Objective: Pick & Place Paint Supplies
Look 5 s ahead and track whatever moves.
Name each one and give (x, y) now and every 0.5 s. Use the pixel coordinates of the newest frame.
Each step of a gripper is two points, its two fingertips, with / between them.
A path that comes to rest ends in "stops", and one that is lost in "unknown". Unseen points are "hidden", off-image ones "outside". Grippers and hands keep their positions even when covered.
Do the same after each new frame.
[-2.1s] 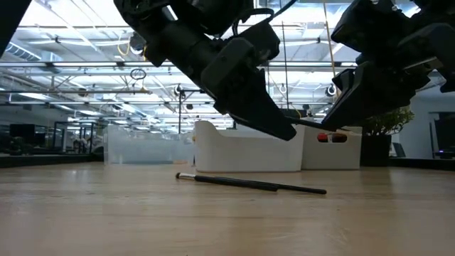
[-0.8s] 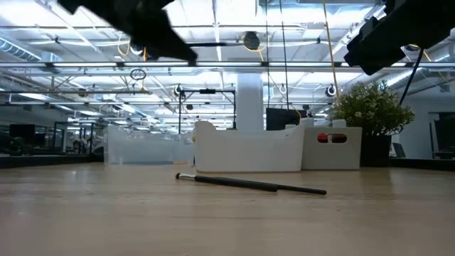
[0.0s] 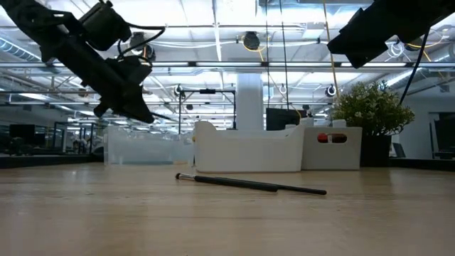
slim black paintbrush: (161, 117) (159, 158) (159, 162) stops
long paintbrush with gold ferrule: (262, 184) (262, 184) (262, 184) (262, 184) (262, 184) (263, 184) (264, 184) (266, 183) (272, 183) (278, 182) (282, 182)
robot's left gripper: (153, 121)/(154, 120) (143, 129)/(150, 126) (180, 74)/(185, 60) (183, 66)/(186, 50) (183, 63)/(186, 44) (182, 60)/(185, 40) (182, 60)/(185, 40) (180, 53)/(178, 29) (183, 73)/(178, 54) (217, 115)/(208, 106) (223, 153)/(223, 153)
robot's right gripper: (335, 44)/(327, 53) (336, 43)/(327, 53) outside (244, 54)/(241, 73) (236, 158)/(241, 153) (265, 178)/(265, 172) (322, 225)/(315, 216) (343, 233)/(339, 228) (327, 152)/(323, 153) (335, 154)/(332, 154) (334, 153)/(331, 153)

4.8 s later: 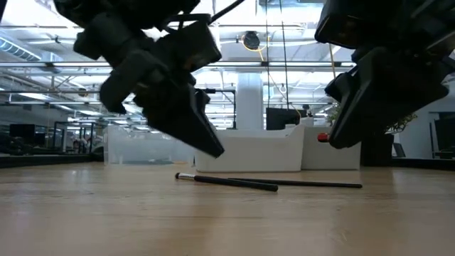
long paintbrush with gold ferrule: (282, 182) (282, 182) (291, 180) (302, 178) (309, 178) (309, 178) (310, 176) (306, 158) (281, 82) (267, 63) (265, 47)
robot's left gripper: (222, 153)/(219, 154) (212, 163)/(212, 163) (210, 166)/(209, 166) (216, 194)/(216, 194) (214, 210)/(214, 210) (214, 210)/(214, 210) (216, 209)/(216, 209) (237, 121)/(236, 120) (259, 50)/(258, 38) (257, 61)/(253, 37) (255, 63)/(254, 49)
robot's right gripper: (334, 153)/(331, 154) (334, 153)/(331, 153) (334, 153)/(331, 153) (333, 152)/(331, 152) (349, 167)/(347, 166) (372, 188)/(362, 182) (391, 208)/(390, 207) (373, 171)/(373, 171) (351, 118)/(351, 118) (331, 102)/(331, 102) (322, 87)/(322, 87)

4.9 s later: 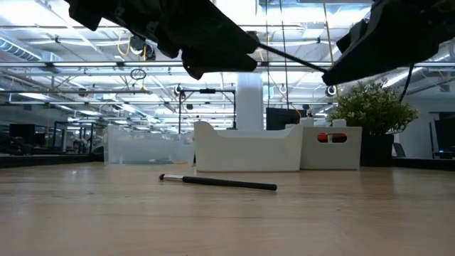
long paintbrush with gold ferrule: (265, 48) (264, 46) (257, 14) (154, 68) (159, 126) (162, 162) stops
thick black brush with silver ferrule: (218, 182) (218, 182) (218, 182) (218, 182) (218, 182) (218, 182) (218, 182) (216, 171) (229, 167) (245, 170) (251, 171)
robot's left gripper: (255, 65)/(253, 47) (260, 45)/(259, 44) (242, 14)/(242, 14) (164, 66)/(164, 65) (143, 109)/(145, 107) (154, 101)/(157, 93) (174, 110)/(169, 103) (176, 166)/(169, 169) (168, 180)/(167, 180) (173, 204)/(172, 204) (173, 204)/(173, 204)
robot's right gripper: (323, 90)/(323, 90) (323, 87)/(322, 87) (359, 32)/(337, 50) (371, 5)/(344, 30) (352, 6)/(331, 31) (352, 7)/(331, 31) outside outside outside (288, 152)/(286, 151) (303, 193)/(299, 189)

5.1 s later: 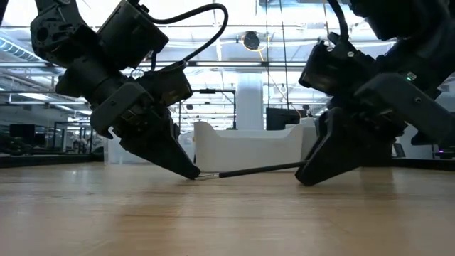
thick black brush with silver ferrule: (251, 171) (250, 171) (240, 132) (223, 66) (213, 38) (216, 38) (217, 1) (169, 81) (154, 119) (156, 156) (156, 164)
robot's left gripper: (173, 204)/(173, 204) (174, 203)/(173, 203) (186, 84)/(185, 81) (189, 55)/(174, 36) (188, 55)/(168, 29) (181, 37)/(178, 34) (183, 4)/(182, 3) (155, 78)/(155, 78) (140, 117)/(141, 116) (142, 119)/(145, 114) (140, 57)/(136, 49)
robot's right gripper: (301, 191)/(298, 188) (299, 190)/(299, 189) (291, 159)/(291, 159) (271, 103)/(271, 103) (261, 75)/(261, 75) (261, 74)/(261, 74) (292, 45)/(282, 63) outside/(307, 15) outside/(300, 15) outside/(301, 10) outside

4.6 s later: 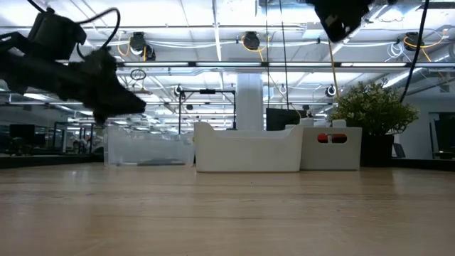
robot's left gripper: (145, 112)/(146, 107) (132, 53)/(127, 45) (97, 65)/(89, 55) (86, 43)/(72, 33) (99, 52)/(88, 44) (99, 52)/(88, 44) (101, 52)/(90, 47) stops
robot's right gripper: outside/(301, 7) outside (396, 18)/(375, 37) (426, 1)/(395, 23) (441, 19)/(405, 38) (416, 43)/(391, 57) (410, 57)/(387, 67) stops

